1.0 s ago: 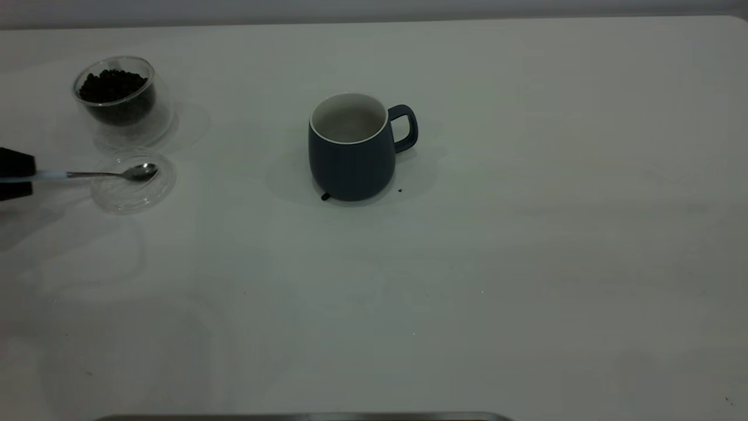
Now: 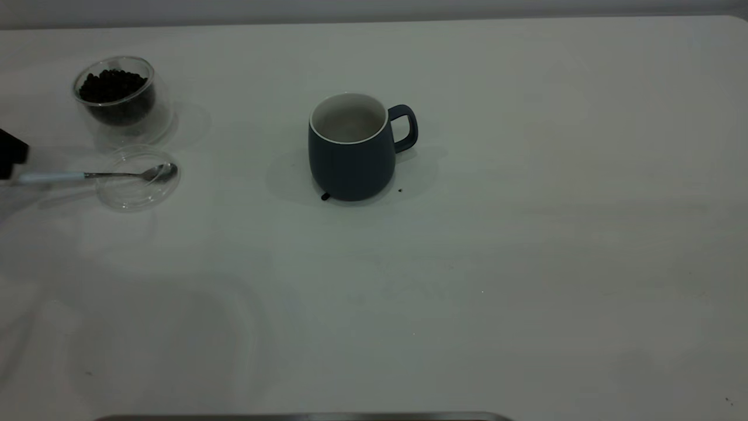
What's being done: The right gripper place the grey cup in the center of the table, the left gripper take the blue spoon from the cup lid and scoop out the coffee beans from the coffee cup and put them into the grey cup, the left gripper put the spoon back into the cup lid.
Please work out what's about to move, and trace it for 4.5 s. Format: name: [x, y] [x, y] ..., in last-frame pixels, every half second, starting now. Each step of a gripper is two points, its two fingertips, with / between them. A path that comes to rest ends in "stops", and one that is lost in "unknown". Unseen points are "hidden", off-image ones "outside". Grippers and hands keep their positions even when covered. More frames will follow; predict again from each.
robot's left gripper: [6, 165]/[21, 148] outside outside outside outside outside outside outside outside outside

